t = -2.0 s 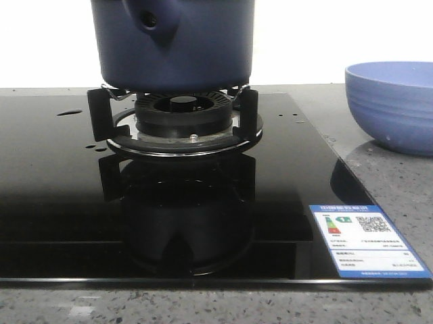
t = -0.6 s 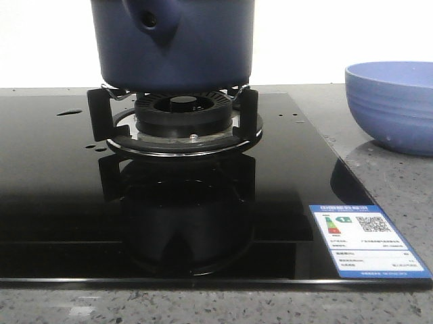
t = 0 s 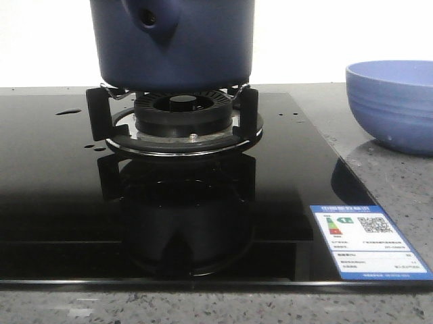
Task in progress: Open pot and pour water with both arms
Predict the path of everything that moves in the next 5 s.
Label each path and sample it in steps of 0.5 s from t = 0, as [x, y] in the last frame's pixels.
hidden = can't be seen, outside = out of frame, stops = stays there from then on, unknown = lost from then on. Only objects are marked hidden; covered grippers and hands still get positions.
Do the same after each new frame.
light blue ribbed bowl: [409, 107] [409, 107] [409, 107] [409, 107] [409, 107] [409, 107] [409, 107] [409, 107] [409, 107] [406, 106] [381, 33]

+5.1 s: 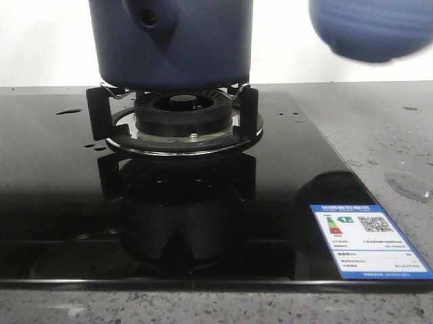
light blue ribbed bowl: [375, 15] hidden hidden hidden hidden hidden hidden hidden hidden hidden [404, 36]

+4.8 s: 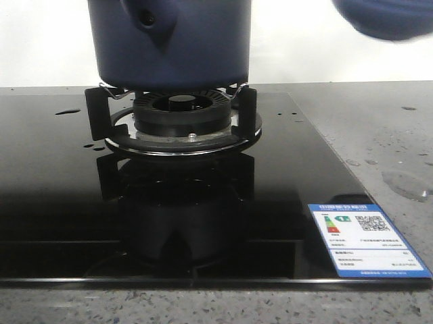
light blue ribbed bowl: [394, 1] [419, 89] [420, 100] [415, 104] stops

